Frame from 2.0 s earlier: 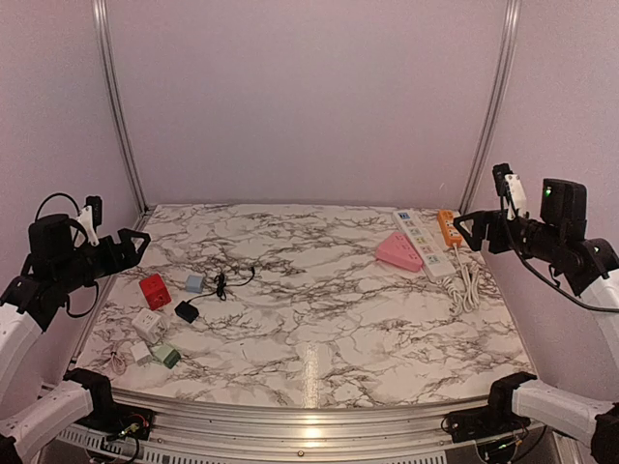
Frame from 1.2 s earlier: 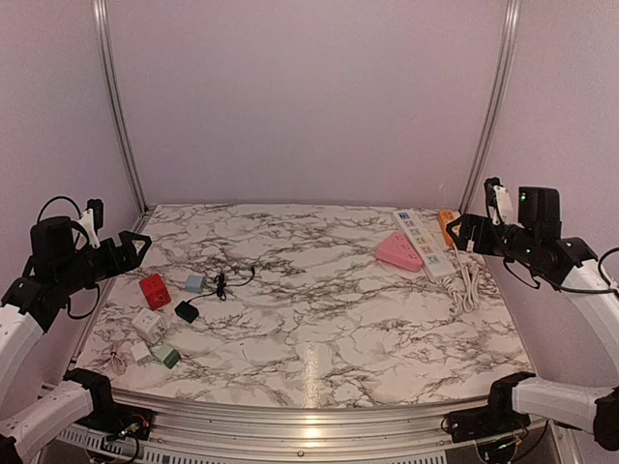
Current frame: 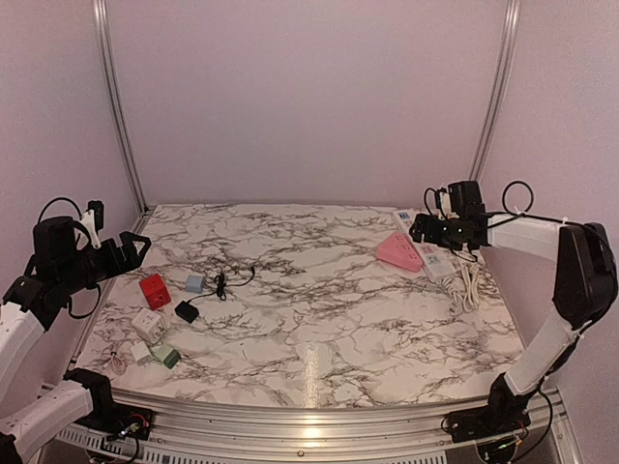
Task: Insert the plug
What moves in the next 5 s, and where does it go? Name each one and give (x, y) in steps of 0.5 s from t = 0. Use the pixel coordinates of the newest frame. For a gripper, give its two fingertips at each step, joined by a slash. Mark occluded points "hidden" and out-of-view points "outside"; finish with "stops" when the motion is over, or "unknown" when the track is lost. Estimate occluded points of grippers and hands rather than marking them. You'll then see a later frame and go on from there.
pink triangular power strip: (399, 251) (399, 251) (399, 251) (391, 255) (364, 270) (337, 293) (325, 318) (320, 329) stops
robot's left gripper: (121, 253)/(149, 241) (117, 254)/(146, 242) (114, 254)/(142, 241) (111, 251)/(140, 239) (112, 252)/(140, 239) (112, 252)/(141, 240) (114, 253)/(142, 241) (118, 255)/(146, 243) (151, 271)/(181, 266) (162, 287)/(197, 290) (166, 288)/(200, 296)
robot's right gripper: (410, 231)/(438, 237) (390, 224)/(416, 229) (380, 234)/(406, 238) (372, 241)/(397, 245) (332, 262)/(355, 257) (304, 294)/(322, 280) (296, 326)/(307, 306) (297, 329)/(305, 304) (315, 304)/(329, 276) (325, 306)/(342, 278) (329, 310)/(346, 283)

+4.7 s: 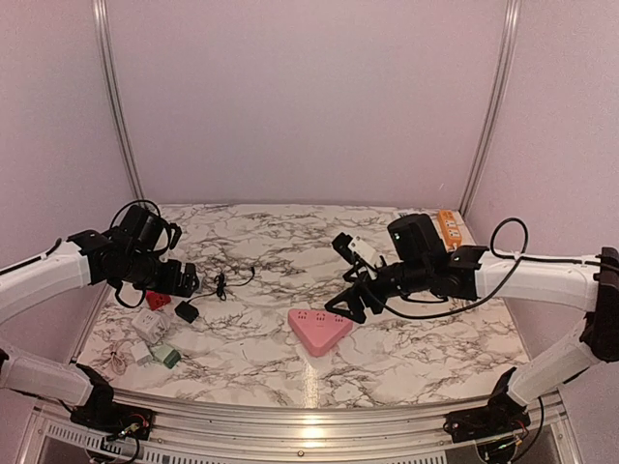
black power adapter with cable: (187, 311) (187, 311) (187, 311) (186, 310) (185, 309) (203, 303) (228, 306) (253, 315) (277, 324) (286, 327) (287, 328)
robot's left gripper: (162, 280)/(198, 285) (173, 287)/(203, 296) (174, 297)/(201, 307) (174, 305)/(195, 314) (178, 307)/(193, 312) (195, 293)/(209, 301) (234, 302)/(245, 319) (250, 288)/(260, 311) (268, 310)/(275, 335) (273, 311)/(279, 336) (276, 317)/(280, 342)
robot's right gripper: (326, 308)/(344, 280) (330, 313)/(348, 286) (333, 314)/(350, 287) (334, 316)/(350, 288) (333, 316)/(350, 288) (329, 313)/(344, 287) (315, 295)/(323, 272) (307, 300)/(313, 284) (296, 293)/(300, 284) (278, 327)/(281, 315) (275, 321)/(277, 316)

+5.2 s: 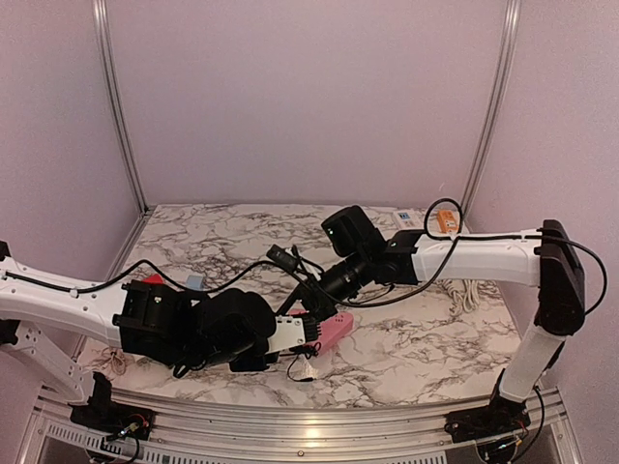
black power adapter with cable: (286, 329) (290, 322) (317, 300) (380, 263) (380, 276) (363, 286) (413, 267) (391, 283) (358, 289) (344, 301) (339, 310)
robot's left gripper: (275, 319)/(279, 343) (265, 288)/(281, 343) (236, 267)/(264, 316) (240, 269)/(273, 305) (252, 287)/(285, 314) (270, 311)/(306, 330) (282, 311)/(318, 329) (287, 321)/(324, 341) (289, 326)/(325, 348) (287, 329)/(323, 351) (267, 326)/(302, 346)
robot's right gripper: (276, 323)/(277, 321) (276, 324)/(277, 321) (328, 268)/(329, 265) (392, 250)/(398, 245) (379, 277)/(384, 273) (357, 288)/(362, 282) (411, 241)/(419, 239) (385, 280)/(391, 276) (355, 290)/(360, 285) (343, 303)/(346, 298) (338, 313)/(341, 308)

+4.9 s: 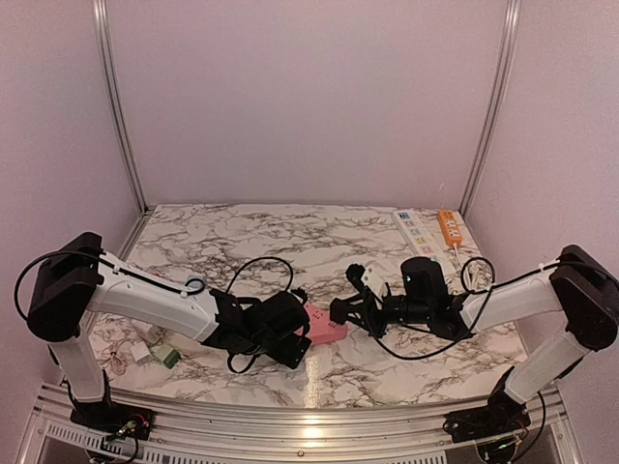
pink triangular power strip: (315, 327) (314, 326) (312, 326) (312, 326) (312, 326) (309, 326) (306, 326) (304, 326) (302, 326) stops
black power adapter with cable: (339, 310) (336, 310) (334, 313) (333, 314) (333, 315) (330, 315) (326, 315) (324, 315) (322, 316) (320, 317) (316, 319)
robot's left gripper: (268, 327)/(303, 348) (265, 327)/(300, 348) (267, 321)/(303, 342) (268, 320)/(304, 341) (269, 308)/(307, 324) (287, 297)/(324, 309) (291, 300)/(327, 311) (290, 296)/(325, 306) (289, 295)/(323, 303) (298, 302)/(318, 306) (300, 305)/(316, 307)
robot's right gripper: (339, 312)/(342, 307) (335, 308)/(338, 303) (335, 314)/(338, 309) (334, 314)/(337, 309) (335, 316)/(338, 311) (331, 317)/(334, 312) (327, 318)/(330, 313) (325, 317)/(328, 313) (323, 317)/(326, 313) (321, 319)/(324, 315) (318, 321)/(321, 316)

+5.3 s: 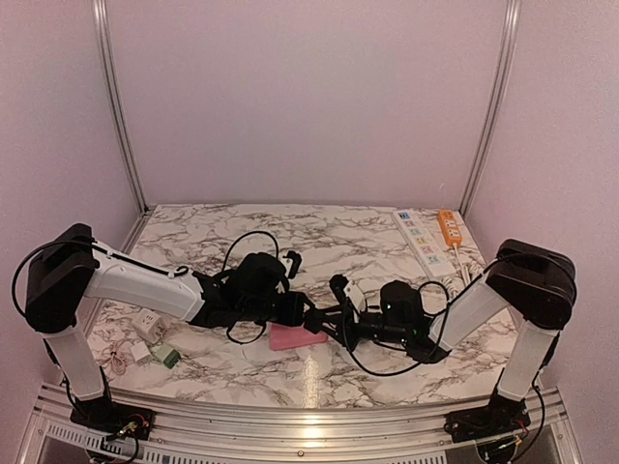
robot's left gripper: (300, 308)/(313, 310) (291, 308)/(315, 312) (266, 281)/(304, 286) (244, 297)/(281, 303) (206, 273)/(242, 268) (180, 276)/(216, 270) (177, 283)/(210, 278) (183, 285)/(210, 281) (185, 284)/(209, 280) (172, 282)/(205, 273) (144, 302)/(177, 281)
robot's right gripper: (314, 324)/(318, 320) (312, 325)/(316, 320) (315, 323)/(319, 319) (323, 337)/(336, 324) (331, 315)/(351, 295) (338, 312)/(361, 292) (339, 314)/(363, 294) (341, 320)/(364, 299) (340, 322)/(363, 302) (338, 321)/(362, 301) (333, 329)/(356, 309)

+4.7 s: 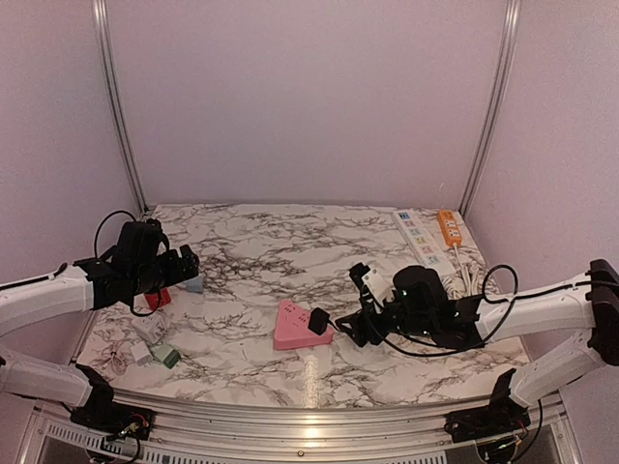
white charger with cable: (141, 354) (141, 354) (141, 354) (141, 354) hidden hidden hidden hidden hidden (179, 268) (236, 275)
robot's left gripper: (164, 273)/(198, 260) (134, 316)/(168, 294) (117, 345)/(150, 321) (115, 363)/(148, 341) (126, 359)/(157, 340) (128, 358)/(156, 342) (135, 355)/(151, 346) (141, 350)/(155, 342) (147, 315)/(159, 305) (165, 276)/(177, 270) (222, 258)/(236, 264)
robot's right gripper: (336, 322)/(359, 303) (333, 329)/(355, 309) (333, 330)/(355, 310) (331, 333)/(352, 313) (329, 332)/(350, 313) (329, 332)/(349, 314) (328, 333)/(349, 315) (328, 333)/(348, 315) (329, 333)/(349, 314) (328, 304)/(350, 285) (334, 274)/(354, 262)

